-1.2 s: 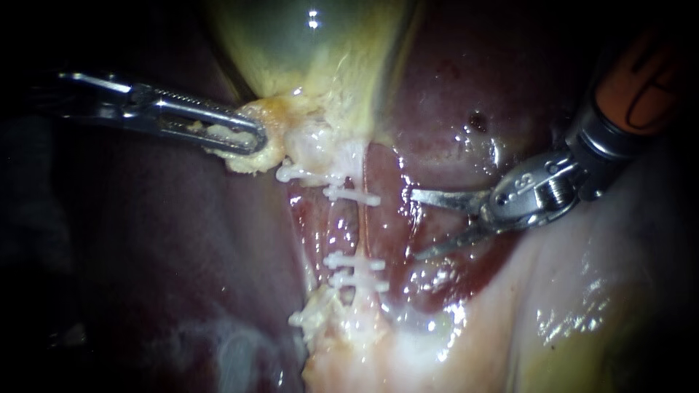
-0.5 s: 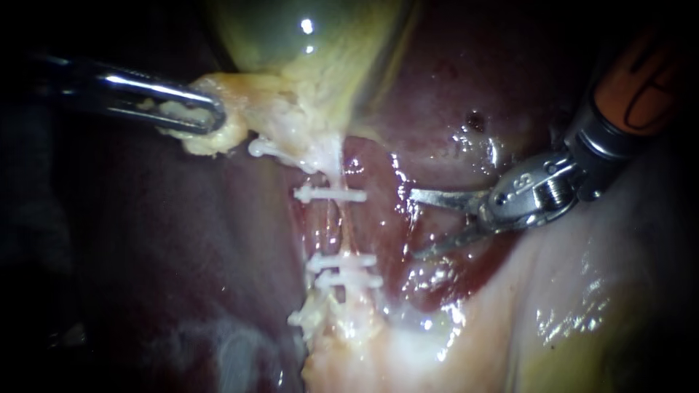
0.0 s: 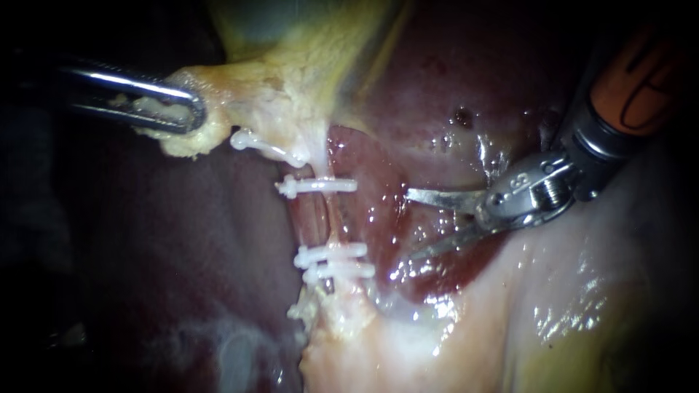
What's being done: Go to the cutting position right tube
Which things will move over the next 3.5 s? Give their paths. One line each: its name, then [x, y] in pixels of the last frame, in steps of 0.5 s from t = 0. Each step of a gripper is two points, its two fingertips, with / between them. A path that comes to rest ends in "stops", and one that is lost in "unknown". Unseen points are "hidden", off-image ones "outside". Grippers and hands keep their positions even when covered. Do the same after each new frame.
thin tube with white clips: [331, 223] [331, 223] [331, 223] [331, 223] [331, 223] [331, 223] [327, 228] [319, 238]
right gripper: [407, 193]/[404, 259] [378, 186]/[369, 248] [345, 184]/[331, 241] [338, 191]/[315, 235] [317, 195]/[294, 238] [299, 194]/[283, 243] [284, 202]/[274, 254] [265, 217]/[260, 272]

